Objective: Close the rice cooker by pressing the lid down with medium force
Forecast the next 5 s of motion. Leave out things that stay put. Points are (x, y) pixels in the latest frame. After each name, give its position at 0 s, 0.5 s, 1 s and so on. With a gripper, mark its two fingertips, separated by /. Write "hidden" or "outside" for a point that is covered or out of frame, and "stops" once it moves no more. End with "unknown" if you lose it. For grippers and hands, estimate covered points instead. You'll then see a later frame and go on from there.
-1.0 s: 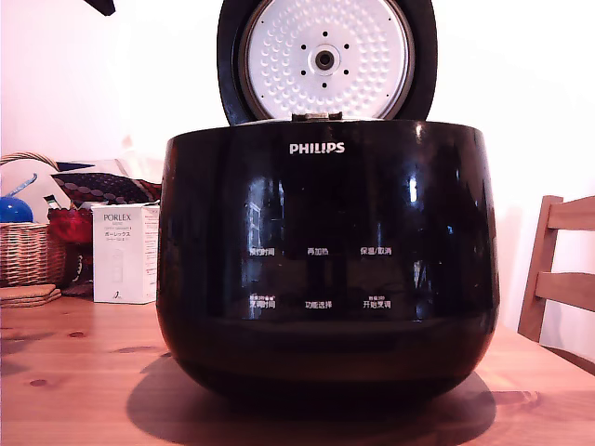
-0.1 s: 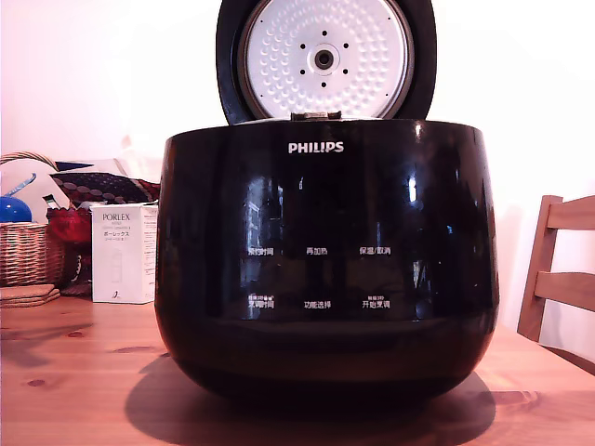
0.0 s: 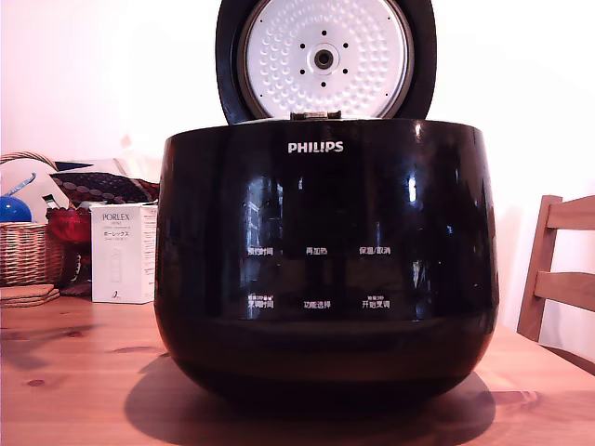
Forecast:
black rice cooker lid: (326, 50) (326, 50) (326, 50) (326, 50) (326, 49) (326, 49) (324, 53) (324, 56) (324, 60) (325, 64) (325, 67)
black robot gripper: outside outside outside outside outside outside outside outside outside (290, 23)/(280, 28) (288, 35)/(279, 40)

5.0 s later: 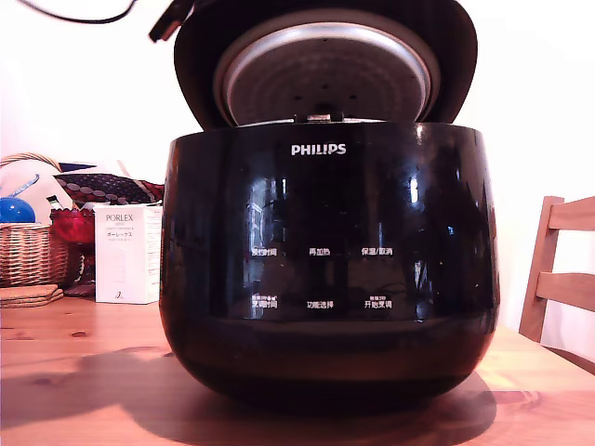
black rice cooker lid: (325, 67) (326, 72) (326, 87) (326, 84) (326, 84) (326, 86) (326, 87) (327, 92) stops
black robot gripper: (288, 35)/(279, 40) (286, 43)/(277, 48) (291, 54)/(282, 59) (288, 50)/(278, 56) (280, 49)/(272, 55) (268, 50)/(262, 57) (258, 51)/(253, 58) (266, 54)/(261, 61) (267, 58)/(261, 65) (254, 60)/(250, 68) (189, 46)/(186, 56)

